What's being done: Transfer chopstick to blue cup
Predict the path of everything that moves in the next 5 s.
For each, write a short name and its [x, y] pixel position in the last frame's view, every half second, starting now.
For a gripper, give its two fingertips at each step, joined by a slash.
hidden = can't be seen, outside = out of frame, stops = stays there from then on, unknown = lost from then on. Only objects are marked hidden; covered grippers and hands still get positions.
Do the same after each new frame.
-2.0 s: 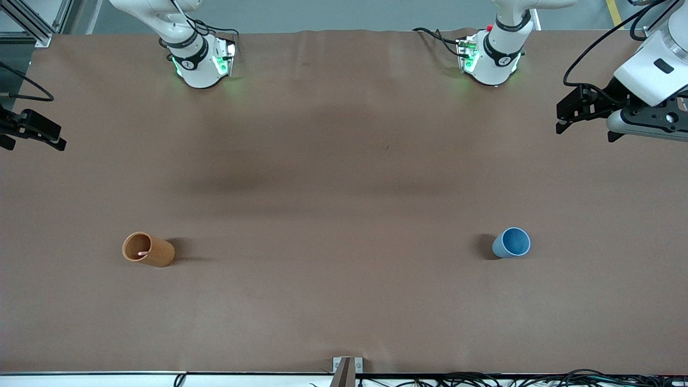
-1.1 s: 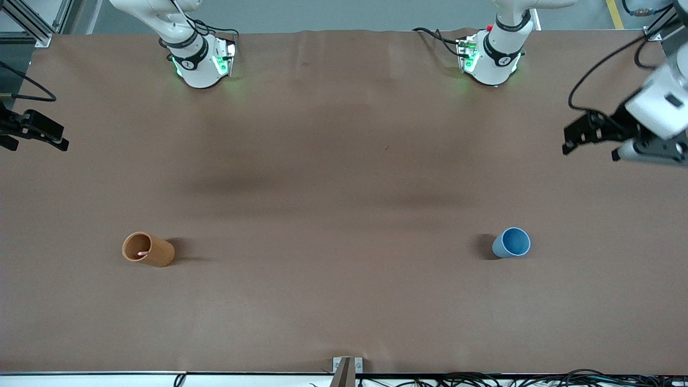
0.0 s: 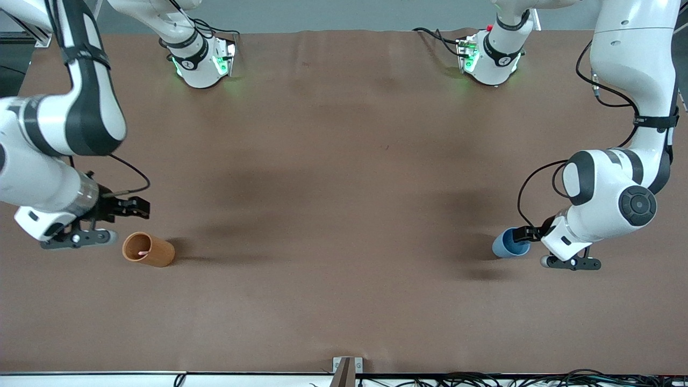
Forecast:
blue cup: [512, 243] [512, 243] [514, 245] [449, 224] [395, 208] [365, 207] stops
pink chopstick: [149, 254] hidden hidden hidden hidden hidden [126, 239] [84, 194] [136, 206] [235, 200] [279, 199]
robot's left gripper: [516, 240]/[546, 241] [519, 241]/[532, 242] [526, 246]/[528, 246] [469, 227]/[471, 227] [401, 203]/[403, 202] [375, 205]/[377, 205] [371, 207]/[372, 206] [365, 212]/[380, 207] [423, 221]/[458, 215] [524, 202]/[566, 205] [567, 134]/[616, 139]
robot's right gripper: [114, 219]/[147, 215] [136, 241]/[154, 238] [140, 251]/[149, 248] [134, 255]/[143, 252] [135, 259]/[144, 256] [137, 259]/[140, 258] [109, 250]/[113, 249] [49, 189]/[54, 188] [98, 204]/[102, 203] [213, 188]/[218, 188] [317, 171]/[322, 172]

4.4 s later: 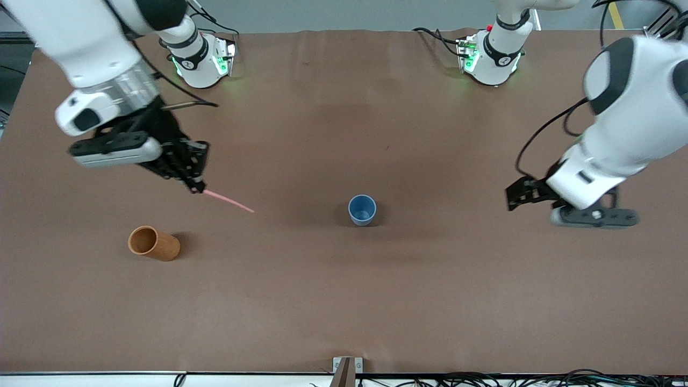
pink chopstick: [227, 200] [272, 199] [317, 198] [354, 199] [350, 208] stops
robot's left gripper: [510, 207]/[550, 209] [566, 142]/[614, 148] [560, 137]/[607, 142] [565, 138]/[612, 142] stops
robot's right gripper: [196, 191]/[201, 191] [306, 171]/[310, 172] [340, 181]/[345, 181] [351, 186]/[355, 186] [346, 191]/[360, 192] [300, 202]/[333, 207] [188, 183]/[230, 192] [77, 166]/[124, 175] [24, 136]/[71, 144] [15, 128]/[62, 132] [10, 133]/[58, 136]

